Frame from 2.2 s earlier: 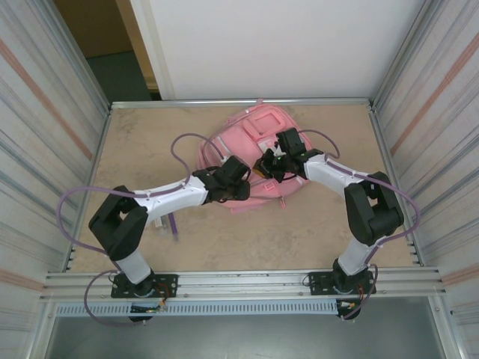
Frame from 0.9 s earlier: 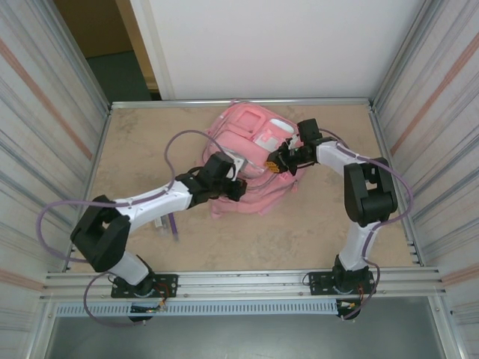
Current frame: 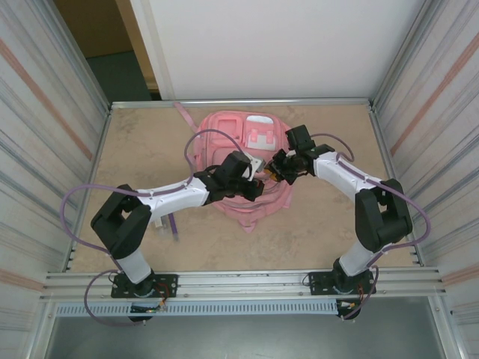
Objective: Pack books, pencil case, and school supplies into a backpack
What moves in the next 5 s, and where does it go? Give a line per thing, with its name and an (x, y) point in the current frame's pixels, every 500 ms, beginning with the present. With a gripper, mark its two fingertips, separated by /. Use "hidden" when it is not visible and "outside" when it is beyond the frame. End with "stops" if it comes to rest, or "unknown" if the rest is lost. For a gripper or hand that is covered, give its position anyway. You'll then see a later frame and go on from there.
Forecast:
pink backpack: (245, 165) (248, 160) (252, 161) (256, 162) (258, 163) (255, 161) (252, 158) (249, 156) stops
robot's left gripper: (264, 186)/(265, 186) (230, 181)/(231, 181) (253, 183)/(253, 183) (268, 190)/(268, 191) (233, 176)/(233, 176) (215, 174)/(221, 175) (178, 182)/(200, 182) (149, 210)/(173, 198) (149, 228)/(163, 216) (151, 226)/(164, 212) (152, 225)/(165, 210)
robot's right gripper: (267, 170)/(269, 172) (274, 163)/(275, 164) (278, 160)/(287, 174) (277, 178)/(277, 179) (274, 171)/(274, 171) (268, 165)/(273, 172) (260, 153)/(262, 157) (254, 145)/(254, 145) (252, 142)/(252, 142) stops

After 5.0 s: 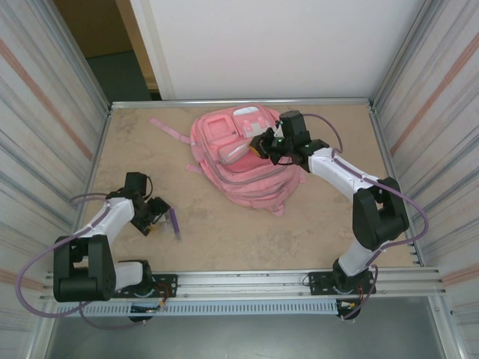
purple pen: (175, 224) (175, 224) (178, 215) (199, 220) (204, 230) (207, 236) (209, 240) (211, 243) (216, 229) (245, 174) (278, 159)
robot's left gripper: (152, 225)/(165, 210) (148, 218)/(166, 202) (150, 221)/(164, 209) (149, 222)/(160, 212) (148, 212)/(159, 201) (153, 226)/(168, 212) (149, 224)/(166, 207) (142, 218)/(161, 198) (148, 210)/(165, 190) (194, 174)/(216, 182) (237, 168)/(245, 188)
robot's right gripper: (250, 144)/(250, 144) (250, 148)/(251, 150) (248, 150)/(250, 153) (246, 151)/(250, 156) (256, 159)/(267, 163) (245, 166)/(260, 165) (217, 227)/(216, 206) (220, 245)/(215, 231) (224, 239)/(223, 235) (257, 171)/(259, 169) (287, 161)/(289, 160)

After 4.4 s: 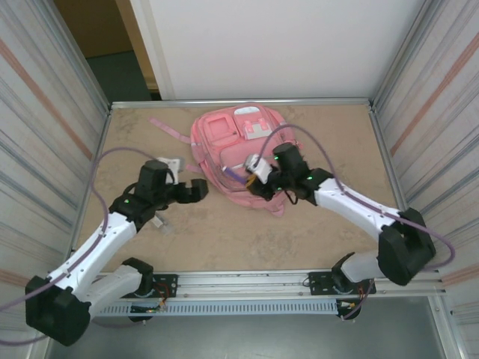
pink backpack: (247, 156) (247, 156) (246, 155) (246, 156) (250, 159) (254, 161) stops
purple pen: (238, 177) (271, 162) (292, 154) (285, 163) (277, 173) hidden hidden hidden hidden hidden hidden
robot's left gripper: (181, 183)/(205, 182) (230, 169)/(241, 191) (242, 171)/(244, 178) (247, 166)/(248, 167) (253, 155)/(254, 155) (263, 160)/(263, 160) (260, 160)/(261, 160) (247, 162)/(254, 165) (163, 187)/(175, 181) (146, 215)/(160, 205) (150, 222)/(164, 212)
robot's right gripper: (246, 184)/(247, 181) (284, 160)/(286, 159) (296, 163)/(298, 163) (286, 172)/(288, 172) (275, 180)/(276, 181) (266, 162)/(269, 168) (275, 155)/(281, 167) (308, 138)/(329, 155) (321, 134)/(341, 151) (268, 151)/(293, 155) (242, 161)/(268, 158)

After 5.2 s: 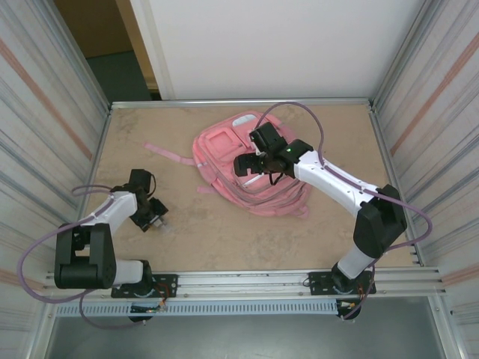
small clear case with white label: (159, 222) (161, 222) (176, 213) (189, 205) (199, 193) (210, 180) (251, 160) (306, 159) (308, 165) (289, 170) (273, 173)
robot's left gripper: (151, 222)/(162, 213) (153, 220)/(163, 212) (170, 212)/(177, 202) (179, 206)/(184, 195) (180, 204)/(185, 192) (178, 198)/(190, 177) (215, 167)/(234, 170) (262, 171)/(269, 191) (266, 172)/(266, 172) (257, 154)/(257, 154) (260, 159)/(260, 160)
robot's right gripper: (241, 165)/(267, 161) (226, 177)/(250, 173) (190, 205)/(208, 203) (185, 204)/(194, 207) (181, 202)/(186, 204) (197, 193)/(200, 195) (253, 163)/(256, 166) (304, 161)/(306, 165) (310, 166)/(313, 171) (291, 177)/(294, 181) (280, 170)/(282, 174)

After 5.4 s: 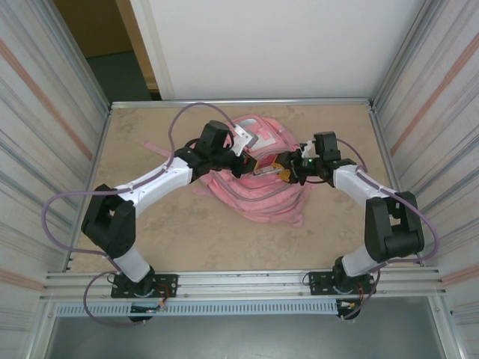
pink backpack: (257, 168) (257, 168) (257, 168) (257, 168) (257, 168) (255, 168) (254, 167) (253, 167) (245, 168) (229, 172) (217, 175)
robot's left gripper: (259, 161)/(259, 161) (260, 160)/(260, 160) (259, 161)/(259, 161) (259, 162)/(259, 162) (258, 161)/(259, 161) (247, 167)/(257, 173) (220, 170)/(242, 172) (234, 171)/(239, 171) (222, 183)/(222, 182) (216, 190)/(216, 190) (217, 184)/(217, 184)
robot's right gripper: (273, 162)/(277, 170) (271, 160)/(279, 169) (274, 162)/(285, 167) (265, 163)/(272, 165) (268, 164)/(278, 166) (281, 168)/(295, 170) (280, 180)/(292, 183) (281, 180)/(289, 182) (262, 169)/(271, 170) (246, 154)/(258, 155) (234, 188)/(248, 186)

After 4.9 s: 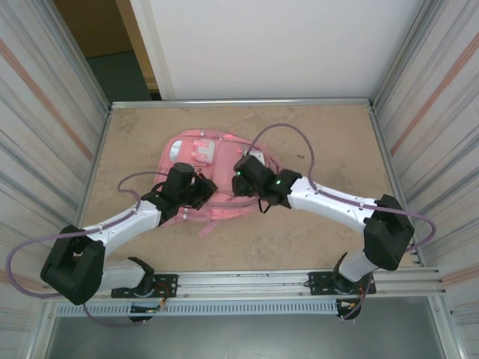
pink backpack: (217, 175) (219, 174) (219, 172) (217, 173) (216, 173) (219, 172) (227, 164) (216, 164) stops
robot's left gripper: (216, 185)/(216, 185) (220, 179)/(220, 179) (222, 177)/(222, 177) (222, 175)/(222, 175) (221, 175)/(221, 175) (220, 175)/(220, 175) (203, 166)/(210, 159) (204, 189)/(213, 181) (204, 184)/(204, 184) (199, 184)/(204, 179) (205, 185)/(209, 181)
robot's right gripper: (239, 180)/(255, 178) (233, 189)/(243, 190) (233, 186)/(243, 188) (238, 183)/(246, 184) (249, 182)/(250, 182) (258, 180)/(259, 180) (243, 190)/(243, 190) (216, 196)/(217, 196) (215, 196)/(215, 196) (228, 194)/(228, 193) (211, 196)/(212, 196)

